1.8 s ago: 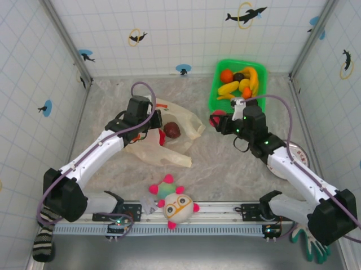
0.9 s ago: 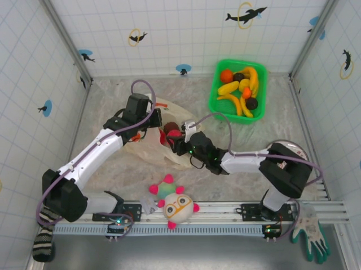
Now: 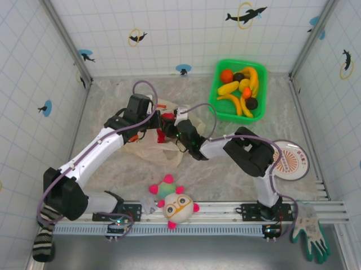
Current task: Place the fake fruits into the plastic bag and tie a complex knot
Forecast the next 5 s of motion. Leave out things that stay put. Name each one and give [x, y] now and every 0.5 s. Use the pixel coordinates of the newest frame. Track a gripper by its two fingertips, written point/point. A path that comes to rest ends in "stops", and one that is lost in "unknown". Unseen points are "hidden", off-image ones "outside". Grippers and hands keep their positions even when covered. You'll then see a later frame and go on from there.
robot's right gripper: [161, 117]/[171, 115] [156, 113]/[168, 112] [155, 113]/[169, 112] [159, 117]/[173, 115] [163, 116]/[178, 116] [173, 116]/[189, 116] [216, 106]/[236, 107] [242, 98]/[261, 99] [241, 101]/[258, 100] [243, 104]/[258, 104] [245, 104]/[256, 104]

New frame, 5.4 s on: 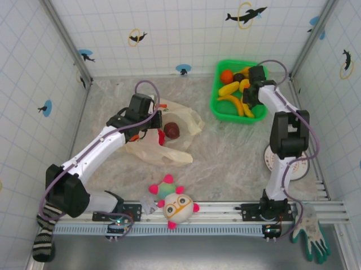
dark purple round fruit: [251, 100] [243, 99] [210, 110] [181, 121] [174, 120] [168, 119] [165, 119] [164, 118] [161, 120] stops
robot's right gripper: [247, 99]/[257, 99] [245, 96]/[256, 98] [203, 113]/[212, 112] [168, 134]/[176, 131] [160, 123]/[169, 120] [161, 114]/[170, 112] [159, 114]/[171, 112] [159, 112]/[171, 110] [158, 119]/[172, 115] [161, 121]/[175, 118] [189, 112]/[205, 109]

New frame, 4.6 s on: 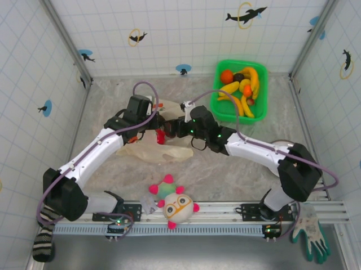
small orange fruit: [248, 91] hidden hidden hidden hidden hidden hidden hidden hidden [237, 102] [205, 123]
robot's right gripper: [164, 123]/[179, 119] [201, 107]/[218, 106] [231, 94]/[248, 98] [237, 88]/[248, 100] [243, 86]/[249, 100] [244, 84]/[248, 97] [246, 84]/[249, 96] [245, 86]/[248, 97] [242, 93]/[245, 103] [235, 98]/[241, 106] [200, 120]/[209, 121]

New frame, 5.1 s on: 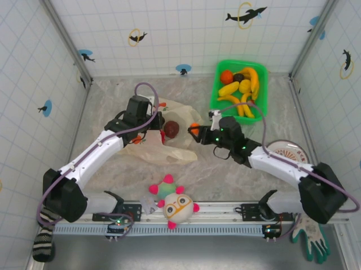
small orange fruit: [195, 129] [171, 125] [161, 120] [160, 116] hidden hidden [166, 116] stops
robot's left gripper: [161, 117]/[161, 117] [156, 119]/[156, 119] [152, 118]/[153, 118] [151, 118]/[151, 118] [151, 117]/[151, 117] [150, 118]/[150, 117] [150, 118]/[150, 118] [153, 119]/[153, 119] stops
robot's right gripper: [190, 129]/[198, 129] [160, 129]/[169, 127] [156, 121]/[167, 119] [157, 113]/[168, 112] [156, 113]/[169, 112] [156, 114]/[169, 113] [161, 117]/[176, 114] [163, 127]/[179, 122] [173, 128]/[190, 121] [199, 131]/[213, 122] [189, 127]/[199, 119]

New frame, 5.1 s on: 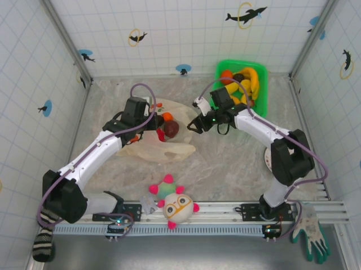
translucent plastic bag: [160, 131] [160, 131] [158, 129] [155, 128] [156, 127] [156, 126] [156, 125] [159, 122] [164, 115] [172, 107] [186, 106]
bright red apple: hidden hidden [158, 114] [165, 115] [166, 115] [166, 115] [166, 115] [166, 115] hidden hidden hidden
small orange fruit: [167, 118] [167, 118] [169, 119] [172, 122] [173, 120] [173, 120] [173, 119] [176, 121] [182, 126] [190, 131] [203, 138]
dark red round fruit: [171, 129] [171, 129] [171, 133] [169, 133] [170, 131] [170, 131] [170, 131] [170, 131] [171, 132] [175, 131] [185, 132]
red pepper-like fruit: [160, 134] [160, 134] [160, 136] [159, 140] hidden hidden hidden [160, 138] [158, 136] [159, 133] [167, 133]
robot's left gripper: [154, 118]/[154, 118] [154, 118]/[154, 118] [151, 111]/[157, 110] [139, 98]/[151, 101] [176, 147]/[184, 156] [182, 166]/[189, 178] [175, 161]/[180, 170] [177, 160]/[178, 160] [150, 121]/[150, 122] [129, 89]/[129, 89] [130, 67]/[131, 67]
robot's right gripper: [188, 127]/[197, 119] [187, 126]/[187, 126] [182, 105]/[182, 105] [182, 94]/[182, 94] [185, 91]/[185, 91] [186, 91]/[186, 91] [186, 92]/[186, 92] [187, 91]/[187, 91] [189, 77]/[190, 77] [196, 59]/[196, 59] [220, 45]/[220, 45]

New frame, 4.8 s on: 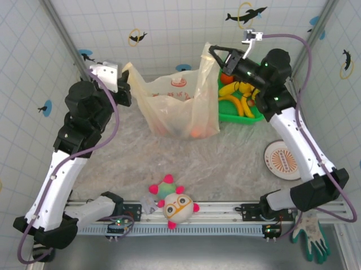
translucent plastic bag: [179, 101] [197, 113] [206, 126] [205, 135] [205, 131] [204, 129] [203, 125] [201, 119] [199, 114] stops
small orange fruit: [197, 132] [212, 147] [223, 161] [226, 169] [226, 165] [226, 163] [225, 159] [222, 150] [220, 141] [219, 137] [218, 137]
dark red round fruit: [179, 127] [194, 140] [202, 151] [203, 158] [206, 156] [206, 155] [206, 152] [204, 145] [202, 139] stops
red pepper-like fruit: [161, 129] [176, 140] [184, 149] [182, 154] [184, 154] [185, 154] [185, 152] [183, 146] [181, 141] stops
robot's left gripper: [127, 72]/[128, 72] [143, 75]/[143, 76] [160, 93]/[160, 93] [165, 89]/[165, 90] [166, 86]/[166, 86] [166, 86]/[166, 86] [163, 83]/[163, 83] [159, 78]/[160, 78] [160, 78]/[160, 78] [162, 80]/[163, 80] [166, 83]/[166, 83]
robot's right gripper: [211, 48]/[212, 48] [234, 56]/[234, 56] [241, 81]/[242, 81] [242, 79]/[246, 82] [248, 90]/[256, 94] [240, 94]/[247, 98] [243, 88]/[244, 88] [240, 78]/[240, 79] [255, 80]/[262, 81] [244, 88]/[262, 78] [188, 122]/[199, 96]

